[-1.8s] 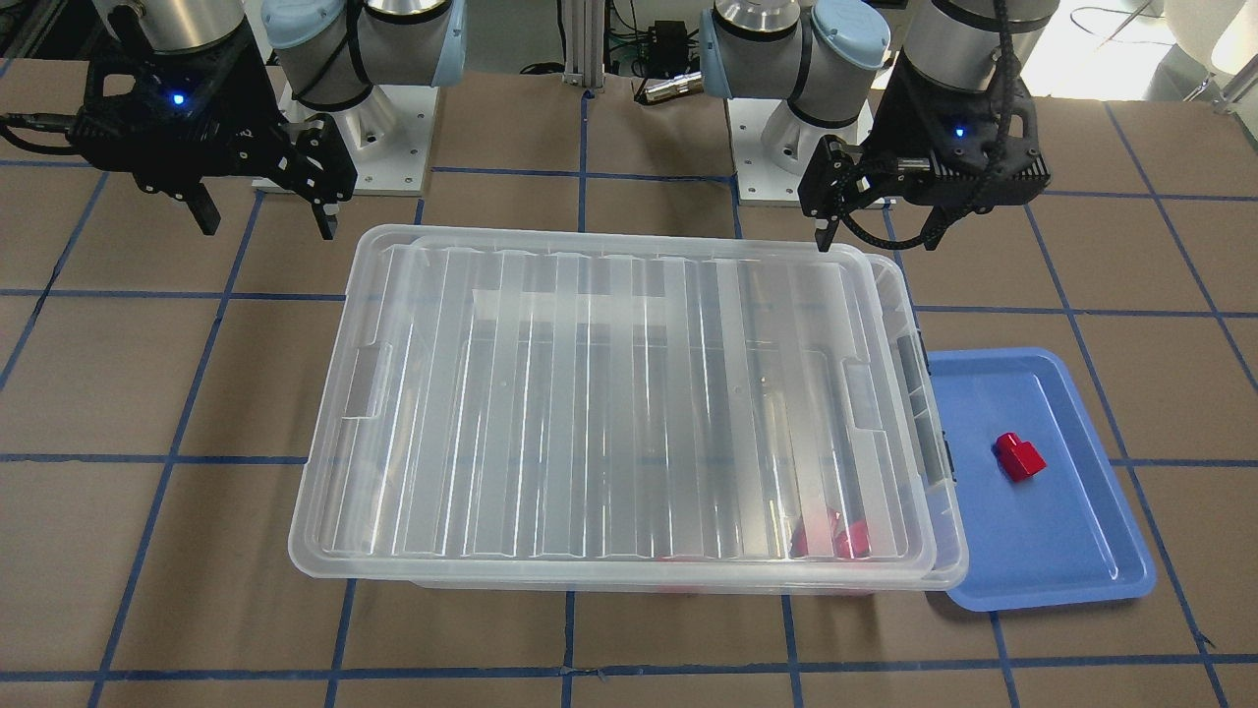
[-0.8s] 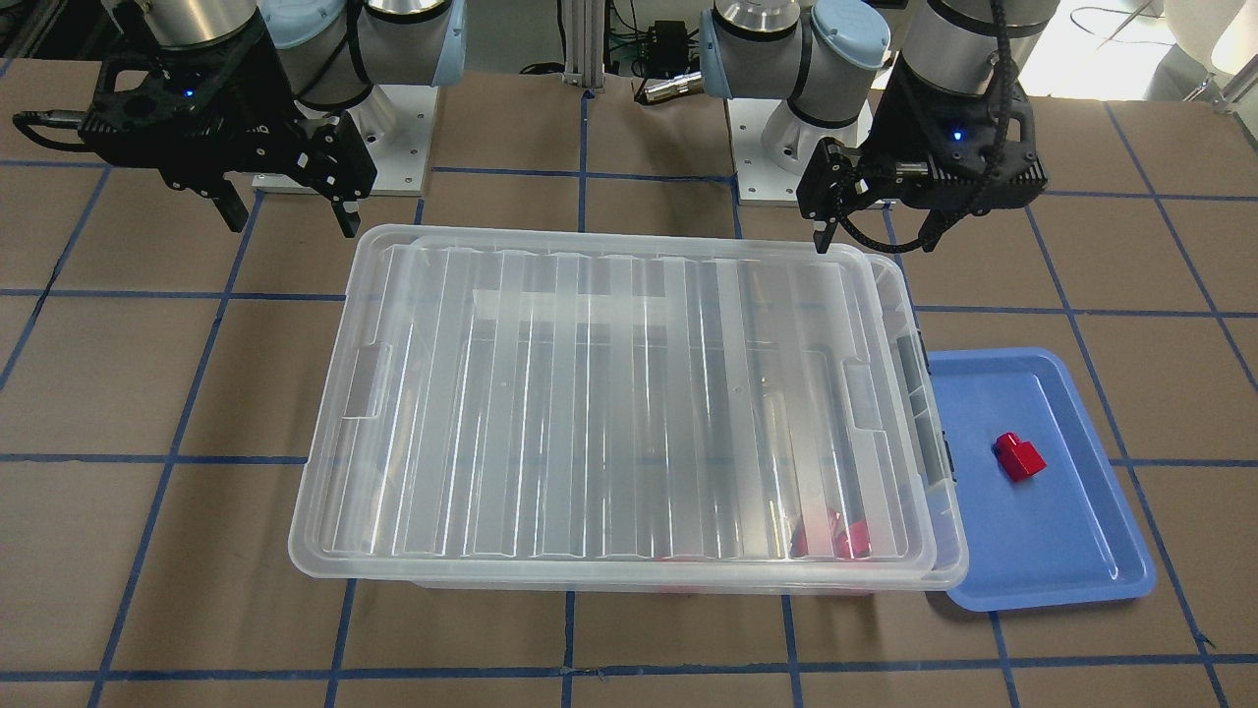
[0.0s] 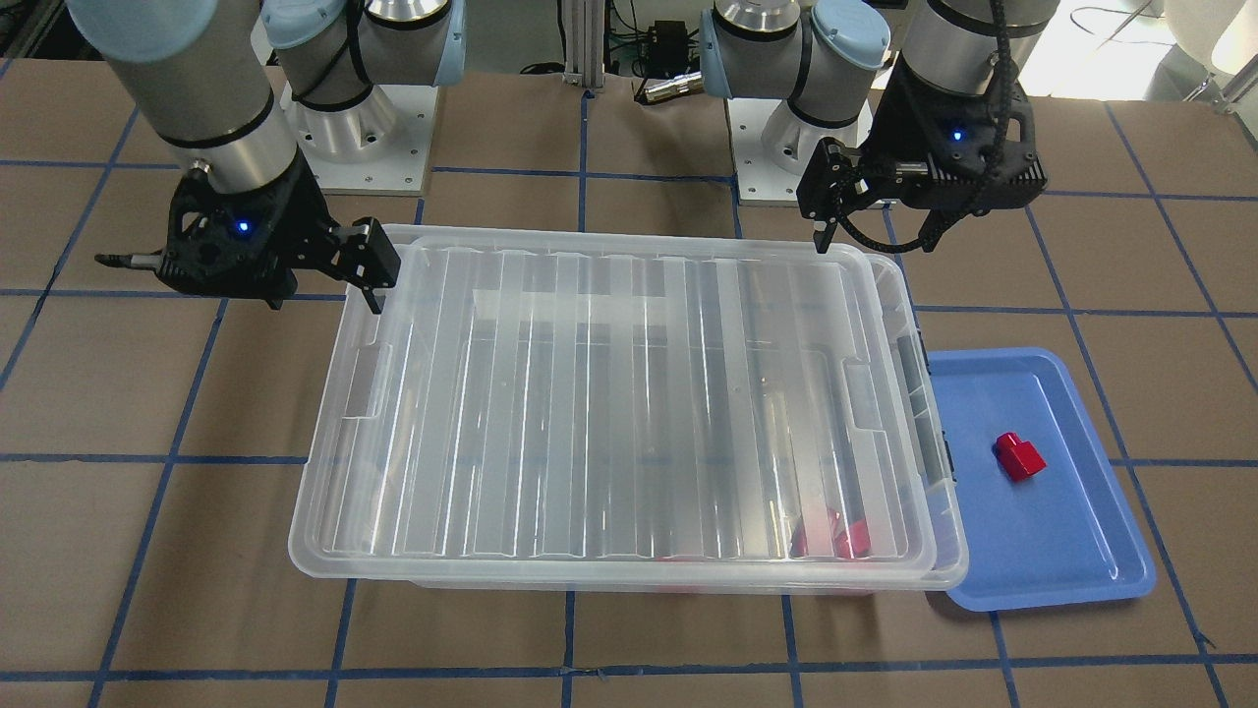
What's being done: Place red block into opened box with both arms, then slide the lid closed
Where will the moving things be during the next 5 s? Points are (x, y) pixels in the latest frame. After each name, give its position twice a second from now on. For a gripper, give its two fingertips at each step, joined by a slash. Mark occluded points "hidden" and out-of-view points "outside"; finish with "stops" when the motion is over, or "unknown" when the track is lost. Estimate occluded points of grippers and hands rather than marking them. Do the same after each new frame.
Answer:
clear plastic lid: (615, 399) (615, 399) (594, 399) (532, 399) (470, 399) (424, 398) (400, 397) (387, 397) stops
robot's left gripper: (918, 247)/(823, 248) (919, 247)/(823, 248) (918, 247)/(823, 248) (932, 247)/(835, 248) (1072, 273)/(977, 277) (1143, 314)/(1061, 321) (1127, 370)/(1059, 376) (1103, 425)/(1043, 430) (1064, 435)/(1009, 440) (1033, 447)/(986, 455) (1028, 452)/(1006, 456)
robot's right gripper: (378, 320)/(287, 316) (362, 361)/(275, 355) (303, 375)/(215, 366) (242, 379)/(153, 371) (181, 377)/(93, 365) (152, 372)/(64, 358) (132, 366)/(43, 353) (121, 365)/(32, 351) (118, 368)/(20, 358) (216, 319)/(113, 307) (356, 254)/(252, 242)

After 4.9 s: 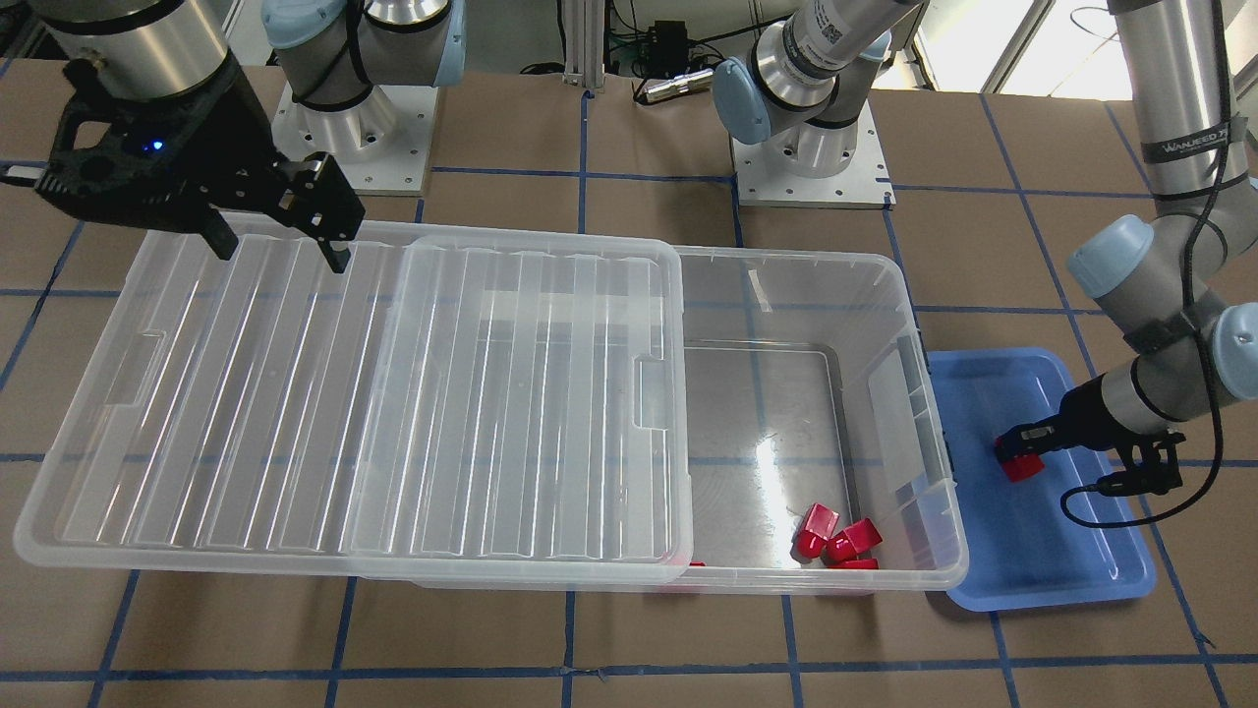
red block: (1018, 456) (1068, 448) (1026, 431) (926, 410) (834, 392) (809, 402) (787, 410) stops
robot's left gripper: (1024, 451)/(995, 456) (1063, 451)/(1039, 454) (1078, 412)/(1047, 412) (916, 378)/(884, 375) (831, 393)/(802, 390) (804, 407)/(777, 405) (799, 400)/(771, 398) (844, 397)/(775, 392) (899, 329)/(810, 322) (943, 275)/(845, 270) (940, 278)/(843, 271)
robot's right gripper: (333, 268)/(230, 255) (359, 248)/(254, 236) (357, 250)/(252, 238) (355, 250)/(249, 237) (351, 251)/(246, 238) (340, 254)/(235, 240) (217, 268)/(107, 256) (94, 266)/outside (13, 287)/outside (47, 346)/outside (77, 357)/outside

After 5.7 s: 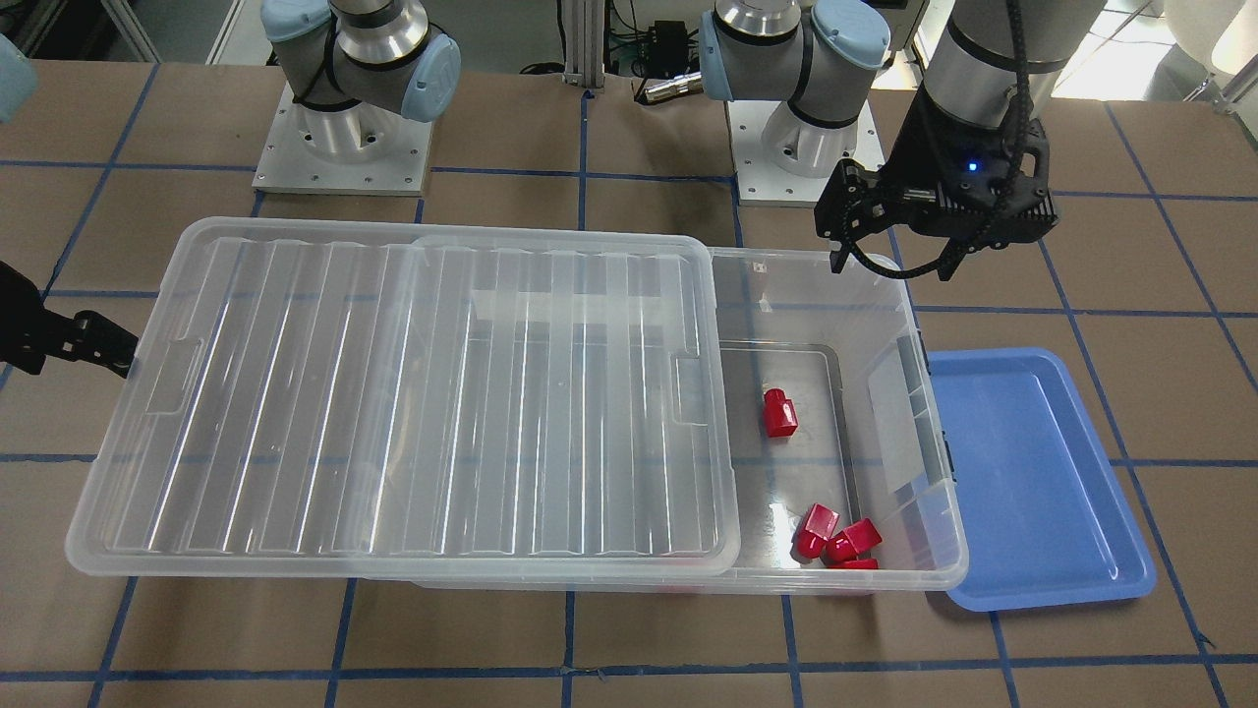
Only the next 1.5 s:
clear plastic lid: (425, 397) (520, 400) (588, 401) (601, 401)
robot's right gripper: (172, 380)/(85, 373) (246, 390)/(157, 383) (301, 390)/(213, 382) (295, 388)/(200, 381)

